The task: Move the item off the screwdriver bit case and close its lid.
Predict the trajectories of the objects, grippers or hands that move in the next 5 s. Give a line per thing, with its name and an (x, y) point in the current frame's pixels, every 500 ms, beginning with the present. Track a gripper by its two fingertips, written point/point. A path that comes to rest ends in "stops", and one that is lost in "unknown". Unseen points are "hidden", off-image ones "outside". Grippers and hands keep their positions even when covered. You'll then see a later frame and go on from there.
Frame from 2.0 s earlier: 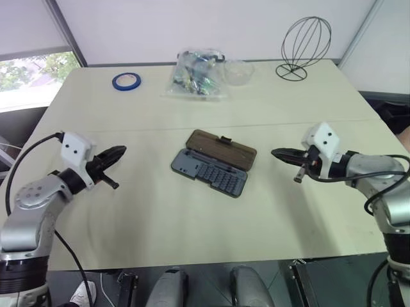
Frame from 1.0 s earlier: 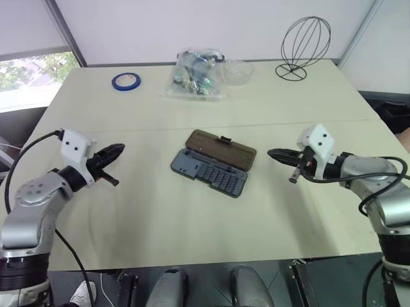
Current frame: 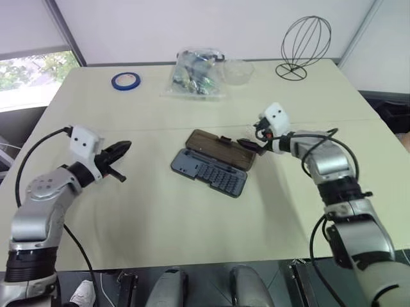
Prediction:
screwdriver bit case with translucent brown lid: (213, 162) (213, 162) (212, 162) (212, 156) (210, 165) (208, 185) (209, 187) stops
left gripper: (131, 141)/(131, 143) (128, 145)/(129, 147) (127, 145)/(127, 147) (138, 154)/(138, 156) (137, 150)/(138, 152) (138, 150)/(139, 152) (140, 150)/(140, 152) (140, 150)/(140, 152) (144, 153)/(145, 155) (155, 169)/(156, 171) (178, 192)/(178, 194)
right gripper: (237, 141)/(253, 125) (244, 145)/(258, 131) (241, 155)/(256, 138) (246, 149)/(248, 147) (243, 151)/(245, 149) (234, 159)/(234, 157) (229, 157)/(230, 155) (227, 157)/(227, 155) (233, 165)/(231, 138) (229, 162)/(242, 139) (225, 158)/(239, 137)

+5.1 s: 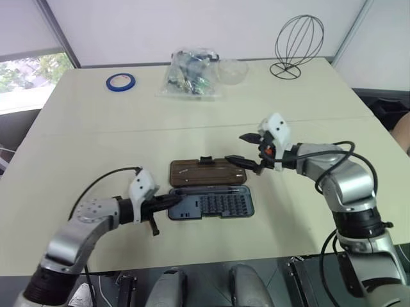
screwdriver bit case with translucent brown lid: (210, 189) (210, 189) (210, 189) (208, 188) (207, 186) (207, 185) (206, 187) (203, 190) stops
left gripper: (183, 197)/(183, 199) (185, 200)/(185, 202) (184, 203)/(184, 205) (182, 203)/(182, 205) (181, 203)/(181, 205) (181, 202)/(181, 204) (174, 188)/(175, 190) (163, 166)/(163, 168) (156, 152)/(156, 153) (164, 167)/(165, 169) (171, 169)/(171, 171)
right gripper: (224, 157)/(239, 137) (226, 158)/(239, 139) (226, 161)/(237, 143) (229, 161)/(234, 152) (232, 159)/(232, 157) (236, 156)/(236, 154) (237, 156)/(237, 154) (234, 159)/(235, 157) (232, 161)/(232, 159) (231, 160)/(232, 158) (232, 162)/(233, 154)

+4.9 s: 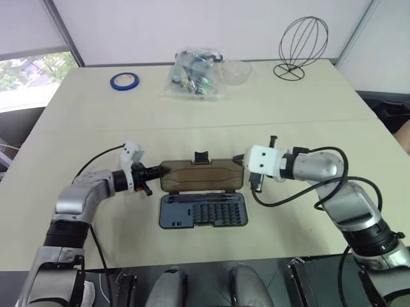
screwdriver bit case with translucent brown lid: (203, 193) (204, 194) (207, 206) (209, 214) (209, 214) (209, 213) (209, 212) (207, 211) (203, 211) (202, 210) (205, 209)
left gripper: (170, 168)/(170, 170) (171, 172)/(171, 174) (170, 192)/(170, 194) (173, 200)/(173, 202) (193, 175)/(193, 177) (215, 171)/(214, 173) (215, 185)/(213, 187) (214, 189)/(213, 191) (208, 192)/(206, 194) (206, 191)/(204, 193) (206, 184)/(205, 185)
right gripper: (231, 159)/(232, 157) (234, 173)/(238, 140) (257, 180)/(264, 150) (263, 191)/(272, 167) (248, 217)/(250, 211) (236, 249)/(236, 247) (218, 237)/(218, 235) (209, 233)/(209, 231) (205, 233)/(206, 231) (204, 231)/(205, 229) (228, 222)/(229, 220)

